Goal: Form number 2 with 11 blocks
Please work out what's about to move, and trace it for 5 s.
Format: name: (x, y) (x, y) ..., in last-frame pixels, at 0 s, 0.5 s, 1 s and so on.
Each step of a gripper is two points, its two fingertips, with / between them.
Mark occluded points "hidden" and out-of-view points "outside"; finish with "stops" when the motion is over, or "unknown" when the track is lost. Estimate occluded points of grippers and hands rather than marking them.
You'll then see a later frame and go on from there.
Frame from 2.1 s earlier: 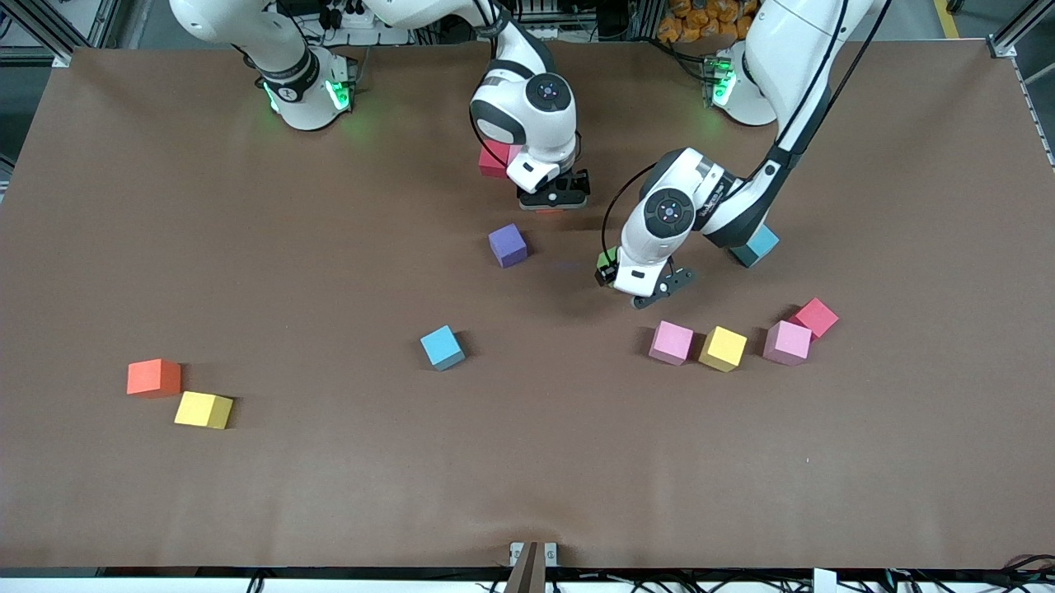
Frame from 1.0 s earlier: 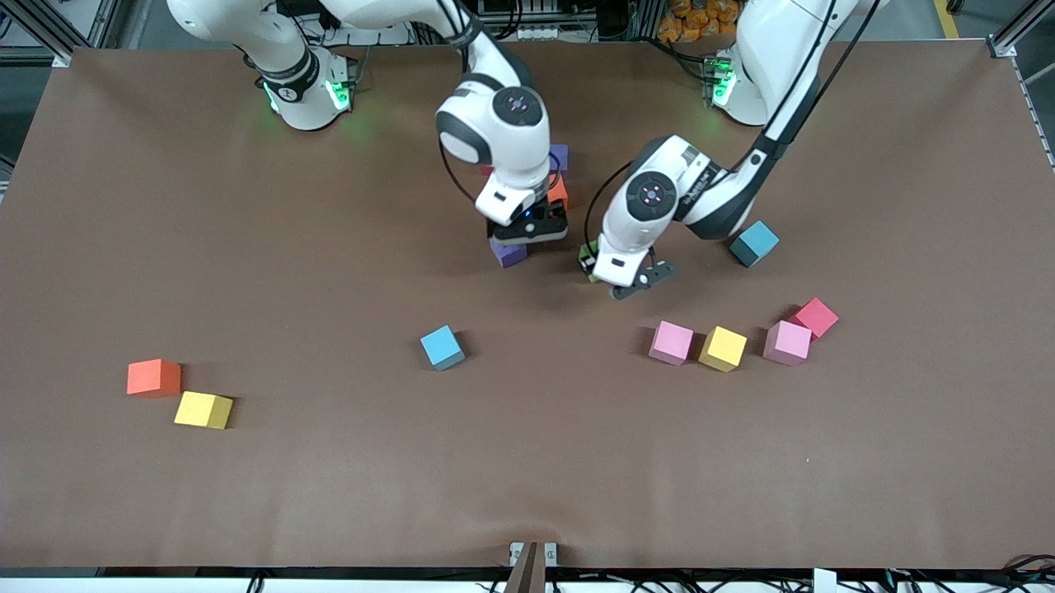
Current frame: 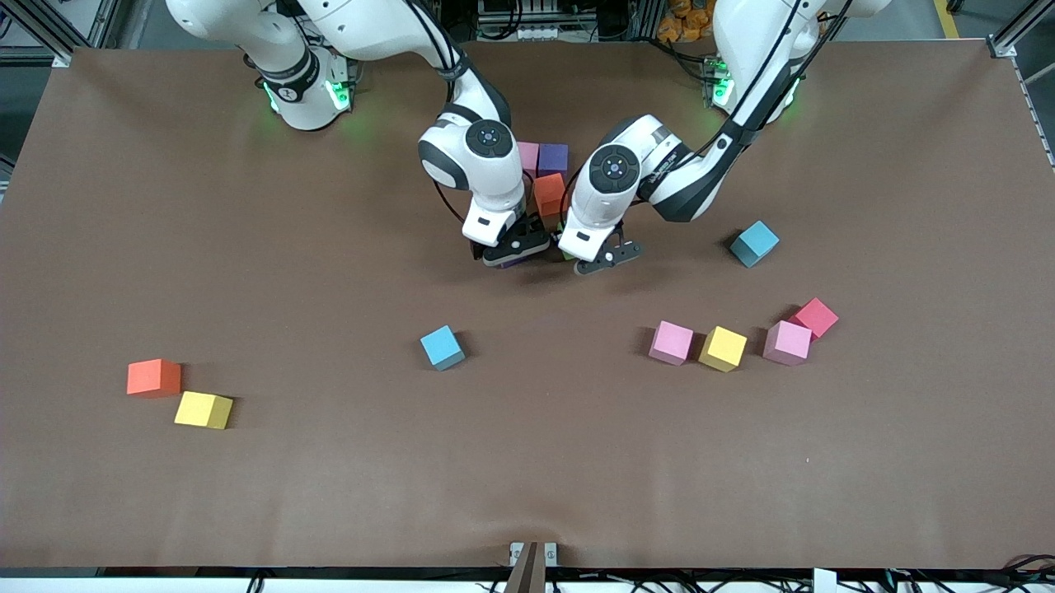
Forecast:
purple block: (511, 249) (513, 248) (503, 253) (469, 268) (457, 272) stops
robot's left gripper: (567, 249)/(590, 240) (568, 248)/(590, 240) (567, 248)/(590, 240) (559, 241)/(582, 234) (541, 225)/(565, 220) (547, 230)/(571, 225) (545, 230)/(569, 226) (543, 229)/(567, 225) (542, 227)/(565, 224) (539, 223)/(562, 220) (534, 223)/(563, 220)
robot's right gripper: (491, 261)/(530, 249) (496, 254)/(532, 241) (499, 255)/(522, 247) (449, 273)/(476, 270) (443, 271)/(469, 276) (443, 270)/(468, 276) (447, 267)/(469, 278) (451, 263)/(468, 280) (436, 274)/(447, 295) (442, 271)/(448, 295) (451, 262)/(458, 285)

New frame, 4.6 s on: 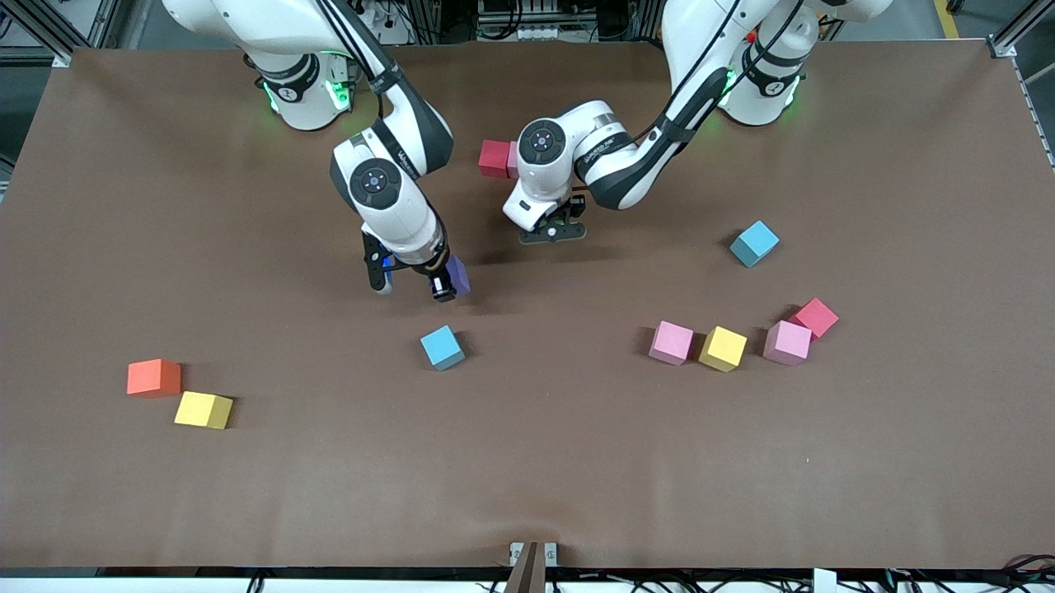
purple block: (448, 277) (451, 270) (456, 261) (475, 241) (490, 226) (502, 220) (510, 219) stops
robot's left gripper: (538, 222)/(562, 220) (528, 224)/(565, 220) (525, 232)/(566, 229) (546, 259)/(590, 260) (589, 288)/(633, 300) (609, 307)/(652, 327) (629, 327)/(675, 341) (641, 335)/(685, 346) (647, 338)/(692, 349) stops
robot's right gripper: (444, 269)/(450, 293) (450, 260)/(456, 284) (450, 252)/(457, 275) (472, 232)/(478, 255) (487, 214)/(491, 236) (499, 210)/(502, 233) (506, 210)/(508, 232) stops

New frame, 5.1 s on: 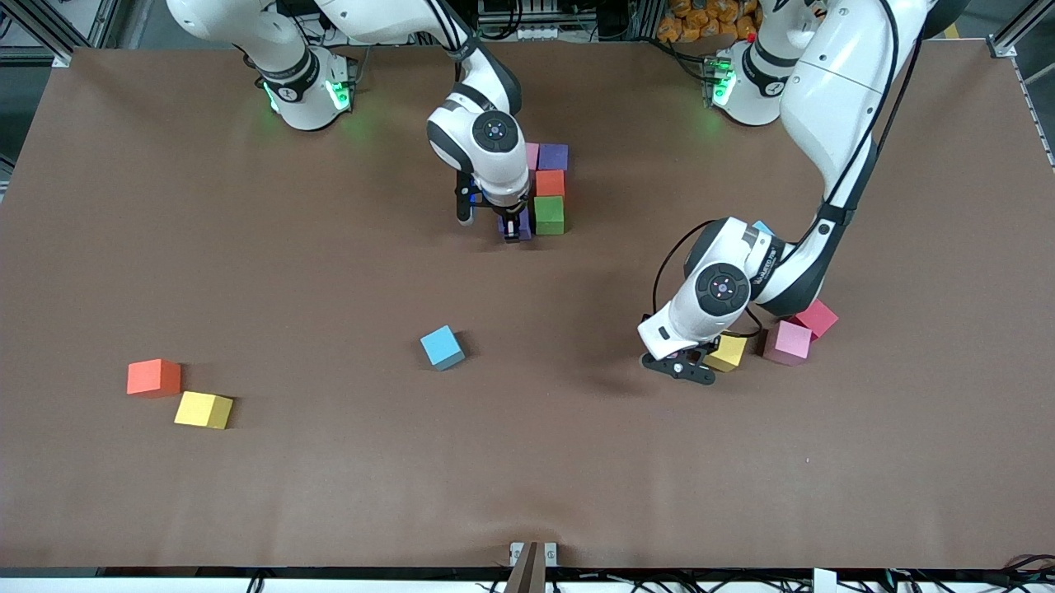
pink block: hidden hidden (663, 338) (646, 326) (596, 293) (549, 262) (516, 242) (486, 223) (476, 225) stops
robot's left gripper: (651, 339)/(688, 349) (652, 343)/(680, 351) (634, 330)/(661, 341) (624, 319)/(652, 330) (580, 289)/(606, 303) (541, 257)/(565, 274) (504, 225)/(524, 244) (476, 206)/(492, 226) (465, 209)/(478, 230) stops
robot's right gripper: (512, 214)/(513, 236) (511, 206)/(512, 243) (509, 204)/(512, 241) (498, 201)/(505, 239) (461, 241)/(477, 278) (407, 285)/(437, 315) (364, 317)/(408, 330) (311, 335)/(358, 335) (294, 342)/(342, 337) stops

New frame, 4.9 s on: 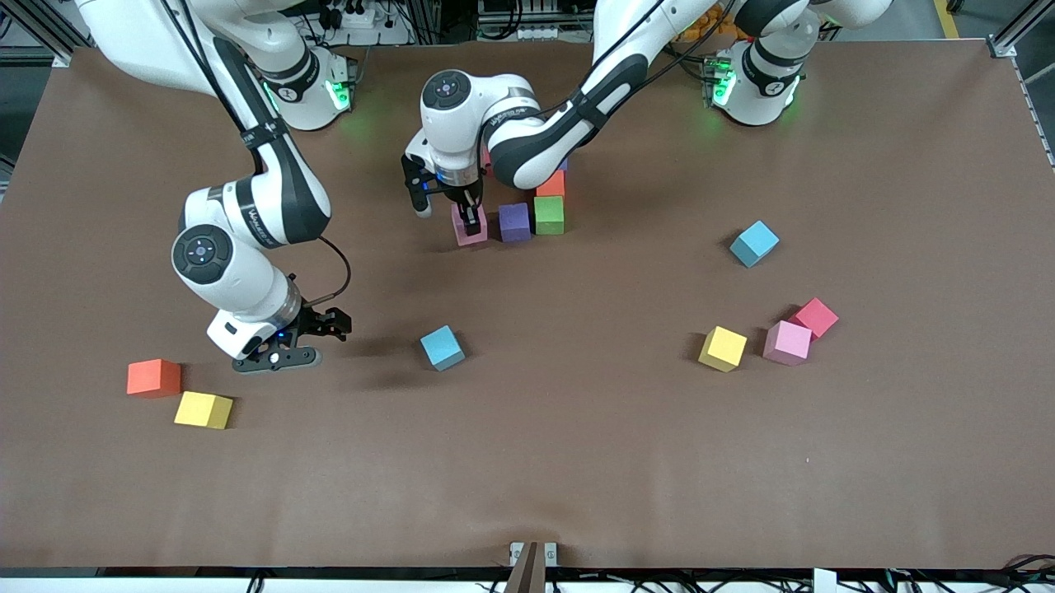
robot's left gripper: (464, 210)/(471, 232) (466, 210)/(471, 232) (473, 210)/(475, 232) (475, 207)/(473, 229) (479, 207)/(478, 229) (481, 204)/(482, 226) (486, 204)/(487, 225) stops
robot's right gripper: (293, 343)/(341, 337) (295, 343)/(343, 337) (301, 344)/(348, 337) (303, 344)/(350, 337) (308, 345)/(355, 337) (345, 355)/(391, 342) (351, 368)/(396, 351) (355, 368)/(400, 350) (370, 365)/(413, 346) (373, 366)/(417, 347) (378, 368)/(421, 348)

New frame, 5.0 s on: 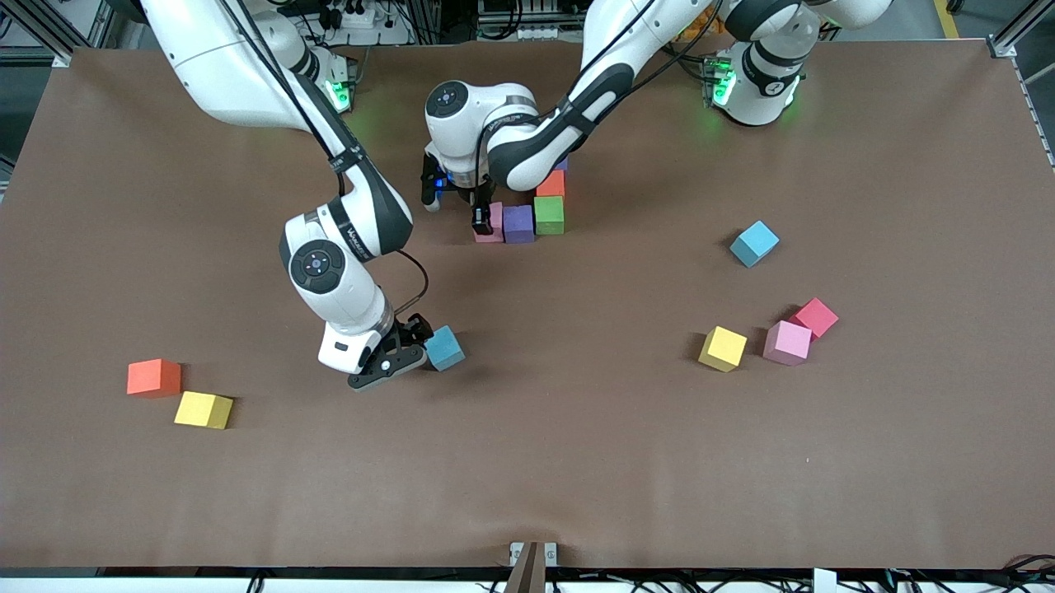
robot's right gripper: (378, 368)/(421, 348) (378, 368)/(421, 348) (379, 368)/(422, 348) (379, 368)/(422, 348) (379, 368)/(422, 347) (379, 368)/(422, 347) (376, 372)/(420, 352) (315, 396)/(363, 382) (282, 403)/(332, 392) (285, 402)/(334, 391) (289, 398)/(337, 387)

